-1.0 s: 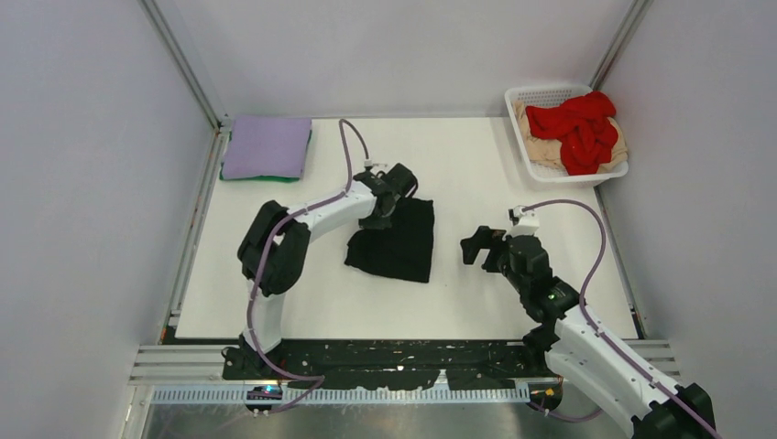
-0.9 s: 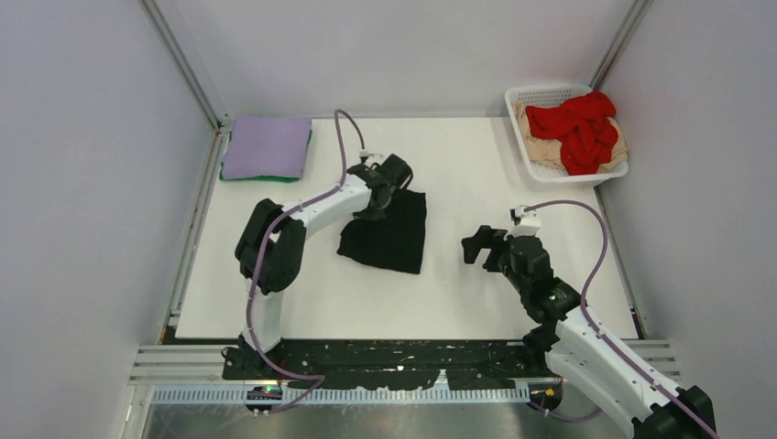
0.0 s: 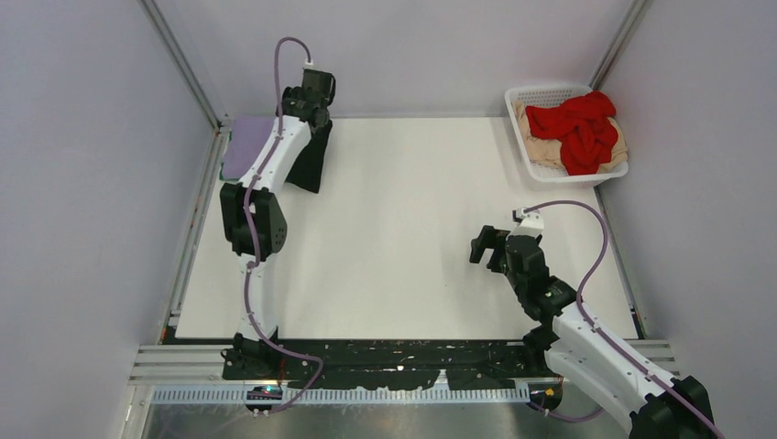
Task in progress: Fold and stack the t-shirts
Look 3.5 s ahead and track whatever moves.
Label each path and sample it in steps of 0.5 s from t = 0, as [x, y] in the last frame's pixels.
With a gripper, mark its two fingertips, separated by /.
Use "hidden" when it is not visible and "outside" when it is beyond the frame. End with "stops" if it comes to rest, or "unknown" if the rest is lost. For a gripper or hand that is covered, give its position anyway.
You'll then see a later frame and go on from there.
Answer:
folded black t-shirt: [299, 150] [294, 135] [287, 126] [277, 132] [267, 138] [261, 141] stops
robot's left gripper: [290, 126]/[291, 126] [282, 108]/[284, 108] [272, 107]/[274, 107] [263, 113]/[264, 113] [248, 120]/[249, 120] [221, 118]/[253, 121] [247, 132]/[284, 124] [304, 235]/[338, 235]
robot's right gripper: [473, 244]/[505, 248] [472, 245]/[505, 250] [475, 244]/[508, 249] [478, 242]/[512, 248] [487, 233]/[522, 240] stops

